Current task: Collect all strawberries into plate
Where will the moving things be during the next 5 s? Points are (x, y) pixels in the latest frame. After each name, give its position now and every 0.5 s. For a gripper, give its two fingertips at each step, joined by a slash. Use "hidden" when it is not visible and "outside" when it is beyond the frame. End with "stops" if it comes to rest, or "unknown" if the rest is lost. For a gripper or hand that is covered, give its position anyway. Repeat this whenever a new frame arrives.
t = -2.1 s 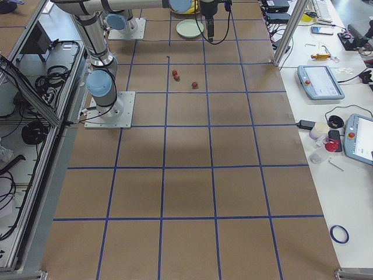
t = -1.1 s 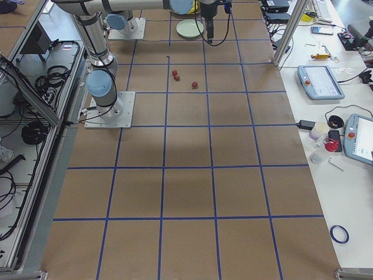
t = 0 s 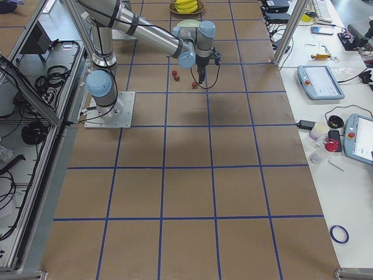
red strawberry: (195, 85) (195, 85) (195, 77) (195, 68) (196, 59) (194, 57) (192, 57) (191, 57) hidden hidden hidden
robot's right gripper: (199, 72)/(200, 82) (193, 82)/(194, 92) (194, 85)/(195, 90) (201, 79)/(201, 82) (198, 60)/(198, 63) (187, 55)/(188, 58) (187, 55)/(188, 60) (194, 54)/(196, 63) (187, 67)/(187, 77) (182, 72)/(181, 81) (178, 76)/(177, 84)

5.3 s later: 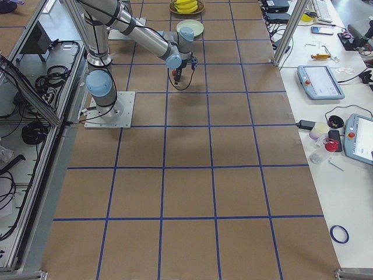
red strawberry: (177, 78) (181, 75) (186, 71) (187, 61) (187, 51) hidden hidden hidden hidden hidden hidden
robot's right gripper: (177, 77)/(176, 85) (176, 80)/(176, 83) (186, 71)/(186, 75) (187, 50)/(187, 54) (188, 43)/(188, 47) (188, 48)/(188, 52) (188, 43)/(188, 52) (188, 51)/(188, 59) (182, 64)/(182, 73) (178, 68)/(177, 76) (175, 70)/(173, 77)

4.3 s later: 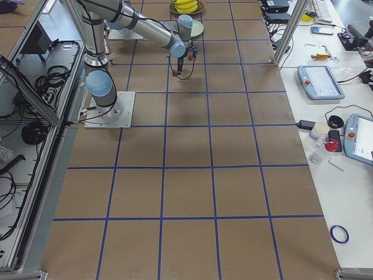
red strawberry: (175, 73) (175, 73) (176, 69) (179, 59) (182, 53) (184, 51) stops
robot's right gripper: (179, 67)/(178, 75) (176, 70)/(174, 77) (174, 72)/(174, 77) (179, 63)/(179, 66) (182, 47)/(182, 51) (183, 50)/(182, 54) (186, 45)/(185, 55) (195, 47)/(195, 59) (199, 44)/(198, 54) (201, 39)/(200, 50) (204, 34)/(204, 45)

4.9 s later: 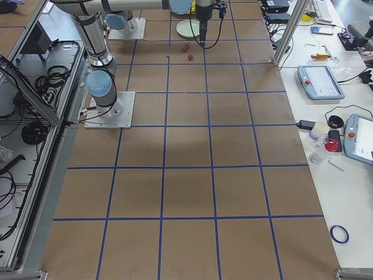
red strawberry: (188, 45) (188, 45) (188, 45) (188, 45) (188, 45) (188, 45) (188, 45) (188, 43) (189, 34) (189, 26) (187, 28)
robot's left gripper: outside outside outside/(200, 3) (196, 18)/(198, 26) (188, 34)/(191, 41) (187, 41)/(192, 48) (186, 45)/(188, 48) (188, 41)/(190, 44) (192, 26)/(193, 29) (188, 24)/(189, 27) (187, 21)/(189, 28)

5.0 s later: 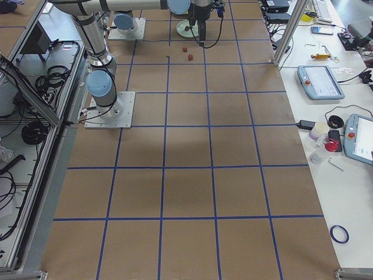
red strawberry: (185, 49) (185, 49) (185, 49) (186, 50) (188, 45) (190, 41) (191, 35) stops
robot's left gripper: (188, 20)/(190, 28) (191, 29)/(192, 37) (186, 42)/(186, 49) (186, 46)/(186, 52) (185, 48)/(185, 51) (188, 45)/(187, 48) (191, 30)/(191, 33) (189, 28)/(188, 31) (191, 26)/(191, 33) (193, 37)/(194, 45) (192, 50)/(194, 58)

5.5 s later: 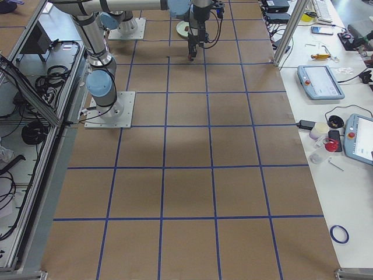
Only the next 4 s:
red strawberry: (191, 57) (191, 46) (191, 35) (190, 30) (188, 26) stops
robot's left gripper: (189, 56)/(191, 61) (191, 53)/(192, 56) (192, 35)/(192, 38) (188, 23)/(188, 25) (188, 23)/(188, 25) (189, 19)/(189, 26) (197, 7)/(197, 15) outside/(205, 3) outside

